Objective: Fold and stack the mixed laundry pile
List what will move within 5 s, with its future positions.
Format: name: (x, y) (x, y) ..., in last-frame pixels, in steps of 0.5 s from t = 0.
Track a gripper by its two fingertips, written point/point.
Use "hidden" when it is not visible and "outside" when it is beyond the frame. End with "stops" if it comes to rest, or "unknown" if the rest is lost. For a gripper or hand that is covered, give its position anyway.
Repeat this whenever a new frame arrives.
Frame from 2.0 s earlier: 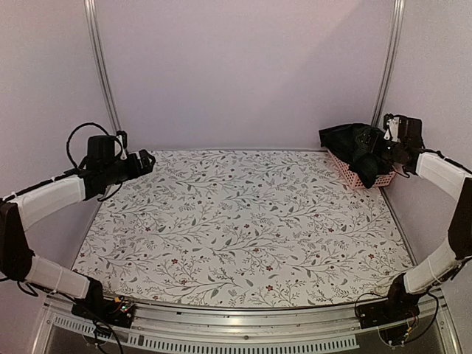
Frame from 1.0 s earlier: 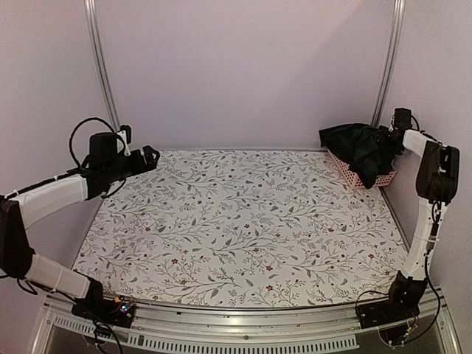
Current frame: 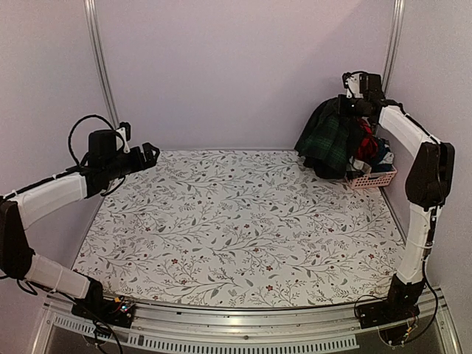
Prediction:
dark green plaid pleated skirt: (330, 139) (354, 149) (352, 152) (334, 156) (275, 184) (246, 223) (246, 223) (244, 218) (236, 193) (214, 223) (207, 235)
robot's left gripper: (136, 159)/(159, 152) (135, 156)/(158, 149) (136, 155)/(159, 148) (137, 157)/(160, 149) (142, 161)/(164, 152) (153, 178)/(172, 171) (196, 189)/(214, 190) (212, 203)/(213, 203) (201, 132)/(201, 132) (231, 231)/(231, 232) (235, 280)/(235, 280)
robot's right gripper: (335, 104)/(338, 104) (375, 120)/(383, 122) (368, 119)/(381, 122) (339, 113)/(340, 113) (257, 151)/(257, 151) (246, 256)/(249, 246) (272, 198)/(282, 198) (269, 217)/(270, 217) (275, 102)/(276, 102) (275, 181)/(284, 181) (263, 207)/(273, 207)

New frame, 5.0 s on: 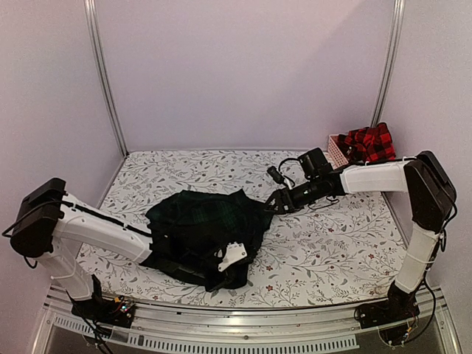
dark green plaid pleated skirt: (206, 236) (209, 243) (225, 221) (238, 203) (233, 217) (234, 224) (232, 230) (227, 215) (226, 213) (222, 210) (222, 203)
robot's left gripper: (237, 279)/(238, 279) (261, 279)/(261, 279) (242, 251)/(250, 269) (166, 149)/(187, 165) (184, 166)/(203, 186) (200, 168)/(212, 196) (212, 215)/(212, 219) (207, 138)/(208, 139) (209, 135)/(210, 135) (206, 132)/(207, 133) (200, 133)/(202, 134)
robot's right gripper: (261, 211)/(271, 210) (249, 213)/(262, 214) (247, 204)/(248, 204) (239, 156)/(239, 155) (244, 176)/(244, 175) (236, 204)/(236, 202) (236, 221)/(236, 220) (260, 211)/(271, 177) (290, 243)/(301, 220) (262, 268)/(280, 242) (261, 236)/(262, 235)

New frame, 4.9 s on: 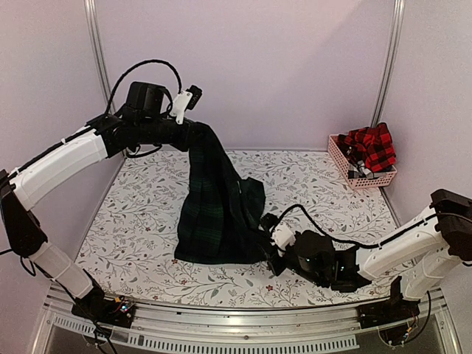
dark green plaid pleated skirt: (218, 208) (245, 170) (227, 150) (230, 190) (234, 219) (235, 218) (235, 218) (210, 226) (206, 230) (211, 232) (217, 219)
robot's left gripper: (203, 133)/(204, 134) (188, 113)/(189, 113) (154, 82)/(155, 82) (155, 104)/(157, 104) (166, 151)/(183, 148) (168, 167)/(189, 164) (185, 195)/(200, 193) (214, 171)/(225, 172) (194, 165)/(211, 166) (193, 200)/(200, 200) (229, 174)/(240, 176)
robot's right gripper: (256, 241)/(264, 234) (298, 130)/(299, 129) (309, 104)/(310, 103) (310, 128)/(311, 127) (294, 155)/(311, 153) (282, 169)/(294, 167) (281, 210)/(291, 210) (248, 253)/(256, 252) (253, 188)/(260, 188) (255, 222)/(263, 221) (255, 252)/(262, 250)

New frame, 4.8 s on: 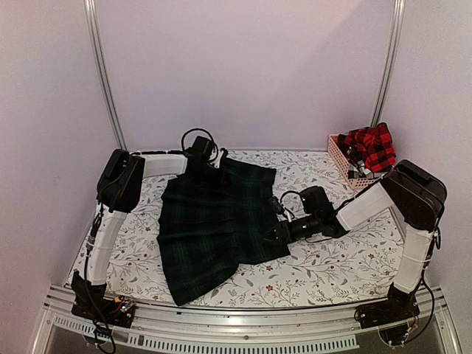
dark green plaid pleated skirt: (217, 221) (219, 214) (219, 212) (219, 212) (216, 214) (213, 212) (213, 206) (213, 202) (214, 202) (213, 203) (204, 211)
robot's left gripper: (223, 182)/(229, 183) (201, 179)/(222, 181) (178, 201)/(202, 203) (176, 246)/(203, 250) (171, 262)/(200, 254) (173, 235)/(184, 229) (192, 193)/(207, 184) (139, 217)/(155, 194) (141, 250)/(155, 225) (145, 223)/(145, 222) (121, 192)/(121, 192)
robot's right gripper: (260, 242)/(266, 241) (256, 240)/(264, 232) (262, 266)/(267, 248) (259, 254)/(259, 253) (245, 263)/(245, 263) (236, 267)/(236, 266) (219, 259)/(219, 259) (208, 257)/(209, 257) (207, 258)/(207, 257) (199, 255)/(200, 255) (167, 249)/(167, 249)

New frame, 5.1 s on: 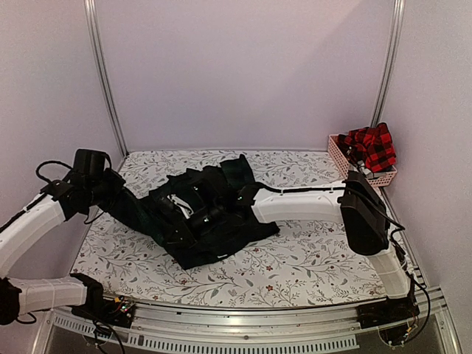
dark green plaid pleated skirt: (201, 214) (206, 204) (220, 202) (224, 203) (229, 202) stops
robot's left gripper: (122, 188)/(122, 187) (167, 151)/(167, 151) (227, 153)/(227, 153) (234, 171)/(234, 171) (239, 157)/(251, 151) (207, 163)/(230, 156) (230, 207)/(246, 213) (243, 214)/(262, 230) (246, 226)/(258, 244) (255, 233)/(256, 236) (264, 230)/(264, 231)
robot's right gripper: (165, 245)/(165, 245) (213, 204)/(213, 204) (254, 205)/(255, 205) (261, 216)/(261, 216) (266, 219)/(266, 220) (277, 206)/(281, 210) (279, 224)/(285, 227) (271, 229)/(277, 231) (275, 222)/(281, 223) (275, 228)/(279, 230) (276, 230)/(277, 231)

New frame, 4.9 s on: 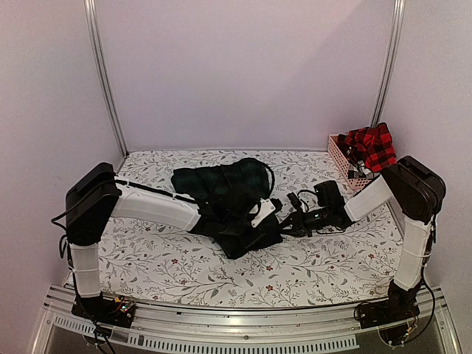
dark green plaid pleated skirt: (230, 204) (230, 204) (230, 204) (230, 211) (231, 218) (232, 219) (232, 219) (232, 219) (232, 219) (233, 220) (234, 227)
robot's left gripper: (262, 230)/(263, 231) (265, 237)/(266, 239) (258, 229)/(267, 244) (225, 221)/(235, 226) (220, 249)/(225, 251) (220, 249)/(226, 251) (212, 231)/(229, 244) (219, 245)/(236, 275) (230, 248)/(240, 274) (234, 258)/(235, 261) (234, 272)/(234, 273)
robot's right gripper: (276, 230)/(277, 231) (282, 228)/(286, 231) (273, 222)/(279, 226) (267, 235)/(269, 237) (269, 248)/(272, 250) (253, 207)/(257, 207) (252, 235)/(254, 236) (252, 236)/(255, 236) (252, 236)/(255, 236) (253, 240)/(256, 240) (253, 222)/(256, 222)

